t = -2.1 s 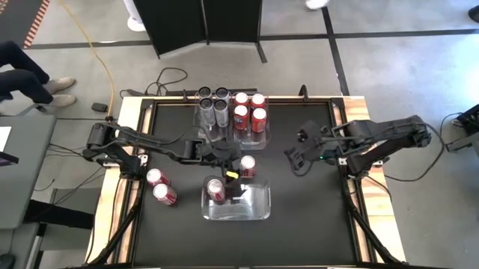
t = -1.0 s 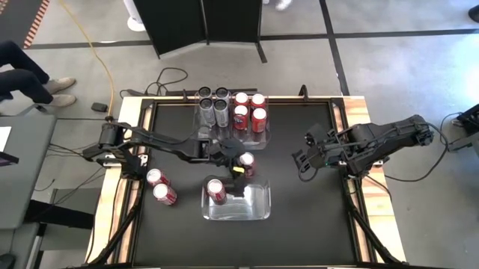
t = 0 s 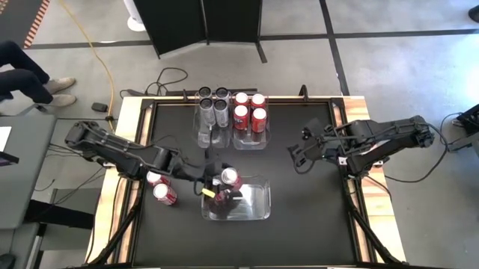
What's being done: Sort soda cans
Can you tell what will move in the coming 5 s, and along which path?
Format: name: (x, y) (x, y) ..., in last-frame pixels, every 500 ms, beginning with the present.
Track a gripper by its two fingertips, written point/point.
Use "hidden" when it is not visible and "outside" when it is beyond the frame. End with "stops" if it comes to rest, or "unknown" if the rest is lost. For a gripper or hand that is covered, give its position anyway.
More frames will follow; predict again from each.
dark red soda can: (232, 179) (235, 188) (236, 190) (234, 187) stops
robot's left gripper: (233, 169)/(234, 186) (239, 179)/(239, 195) (238, 177)/(240, 193) (236, 170)/(240, 189) (182, 152)/(196, 160) (150, 166)/(166, 171) (144, 172)/(160, 176) (148, 171)/(165, 175) (149, 170)/(165, 174) (146, 173)/(166, 179) (151, 176)/(168, 180)

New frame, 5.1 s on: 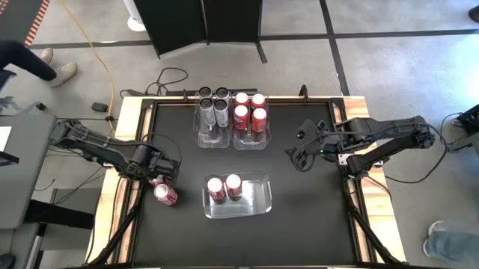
dark red soda can: (159, 179) (172, 179) (186, 179) (190, 178) (196, 182) (212, 191) hidden hidden hidden hidden hidden
robot's left gripper: (152, 176)/(168, 180) (170, 173)/(182, 178) (183, 169)/(194, 177) (189, 166)/(200, 176) (185, 168)/(196, 180) (205, 181)/(208, 198) (217, 188)/(215, 207) (221, 195)/(213, 211) (222, 198)/(213, 212) (221, 200)/(212, 217) (225, 196)/(219, 216)

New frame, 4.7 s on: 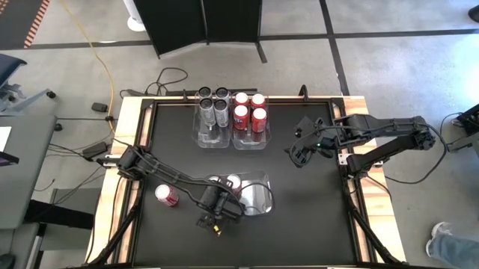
dark red soda can: (167, 195) (167, 195) (167, 195) (167, 195) (167, 195) hidden (179, 200) (184, 206) (186, 206) (198, 192) (219, 181)
robot's left gripper: (222, 198)/(213, 216) (227, 184)/(224, 206) (199, 162)/(211, 180) (162, 171)/(179, 182) (153, 186)/(169, 195) (156, 188)/(171, 199) (168, 191)/(177, 202) (179, 198)/(185, 211) (180, 198)/(186, 212) (190, 180)/(193, 196) (222, 165)/(220, 184)
robot's right gripper: (284, 150)/(296, 136) (284, 151)/(295, 136) (285, 155)/(296, 140) (285, 157)/(296, 142) (283, 152)/(295, 139) (280, 148)/(292, 136) (278, 148)/(289, 135) (261, 166)/(270, 151) (237, 177)/(240, 160) (239, 176)/(242, 158) (237, 187)/(235, 166)

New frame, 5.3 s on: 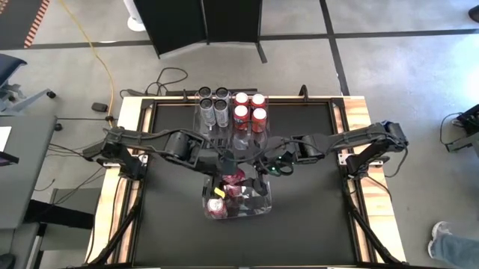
dark red soda can: (232, 176) (239, 174) (243, 167) (266, 143) (277, 155) (287, 165) (291, 166) (292, 163) (292, 159) stops
robot's left gripper: (232, 163)/(229, 182) (236, 163)/(234, 183) (238, 156)/(239, 178) (235, 128)/(241, 150) (257, 136)/(263, 158) (278, 150)/(282, 169) (284, 155)/(288, 171) (285, 153)/(290, 170) (290, 149)/(294, 168) (293, 145)/(297, 161) (292, 146)/(295, 161)
robot's right gripper: (235, 184)/(233, 163) (235, 185)/(235, 169) (242, 175)/(243, 159) (262, 155)/(264, 140) (279, 167)/(281, 154) (282, 174)/(286, 163) (286, 174)/(289, 162) (285, 174)/(288, 160) (285, 168)/(287, 155) stops

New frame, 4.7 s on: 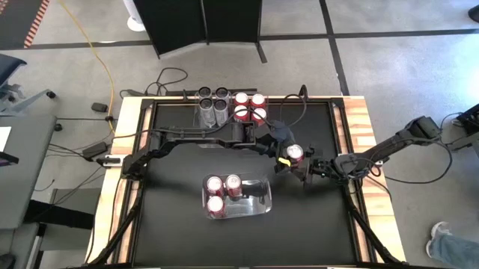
dark red soda can: (295, 155) (293, 160) (289, 165) (286, 171) (283, 175) (282, 174) (280, 173) (279, 174) (278, 174) (277, 173) (275, 161)
robot's left gripper: (294, 145)/(297, 160) (292, 148)/(295, 163) (290, 153)/(294, 166) (288, 157)/(290, 172) (285, 165)/(284, 180) (284, 164)/(283, 180) (282, 164)/(281, 181) (279, 159)/(281, 177) (269, 146)/(275, 165) (258, 128)/(266, 148) (235, 111)/(246, 129)
robot's right gripper: (285, 166)/(288, 152) (284, 171)/(288, 160) (288, 178)/(295, 163) (295, 187)/(302, 177) (298, 187)/(305, 175) (296, 180)/(301, 166) (294, 177)/(298, 162) (285, 177)/(287, 158) (277, 179)/(279, 161) (275, 179)/(278, 165) (272, 168)/(276, 156)

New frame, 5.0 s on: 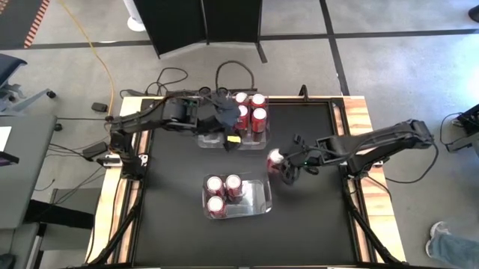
dark red soda can: (275, 161) (254, 173) (250, 194) (248, 200) (241, 203) stops
robot's left gripper: (235, 111)/(246, 129) (219, 116)/(228, 132) (216, 123)/(223, 136) (210, 126)/(217, 137) (207, 124)/(214, 135) (208, 126)/(215, 138) (208, 128)/(215, 139) (208, 129)/(215, 141) stops
robot's right gripper: (272, 168)/(276, 156) (255, 175)/(258, 160) (251, 200)/(252, 185) (250, 205)/(248, 190) (241, 213)/(237, 198) (239, 215)/(234, 199) (237, 213)/(232, 192) (250, 205)/(244, 185) (250, 176)/(248, 163) (254, 178)/(253, 171) (262, 175)/(262, 174)

